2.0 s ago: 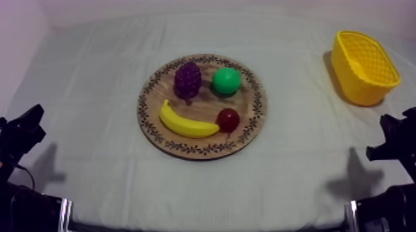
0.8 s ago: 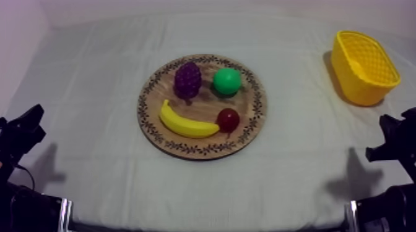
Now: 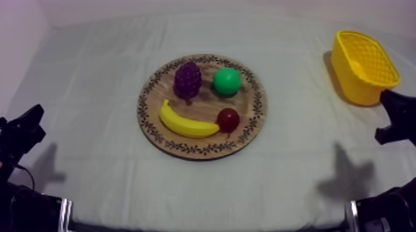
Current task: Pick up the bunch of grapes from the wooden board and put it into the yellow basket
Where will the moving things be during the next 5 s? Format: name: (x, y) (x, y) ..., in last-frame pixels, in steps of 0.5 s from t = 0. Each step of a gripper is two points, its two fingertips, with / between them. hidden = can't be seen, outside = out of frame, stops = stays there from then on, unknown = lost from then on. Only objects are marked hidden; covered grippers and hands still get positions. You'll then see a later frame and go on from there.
robot's right gripper: (387, 97)/(387, 97) (380, 37)/(380, 36) outside outside outside (203, 16)/(204, 16) (186, 24)/(215, 18) (174, 40)/(216, 29) (169, 61)/(206, 48) (169, 75)/(202, 62) (176, 81)/(200, 71)

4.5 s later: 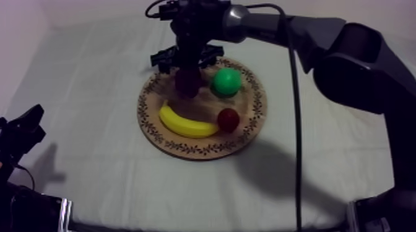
purple bunch of grapes: (188, 81) (192, 75) (196, 69) (232, 34) (298, 6) (351, 3) (379, 30) (377, 59) (354, 68) stops
robot's right gripper: (169, 75)/(202, 62) (176, 81)/(200, 71) (179, 68)/(202, 58) (210, 26)/(236, 19) outside outside (371, 12)/(391, 12) (363, 49)/(383, 48) (352, 51)/(377, 51) (373, 35)/(399, 38) (391, 40)/outside

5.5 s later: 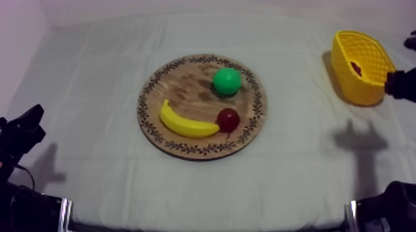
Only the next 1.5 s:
robot's right gripper: (391, 76)/outside (386, 107)/(410, 103) (391, 119)/(396, 118) (391, 120)/(392, 120)

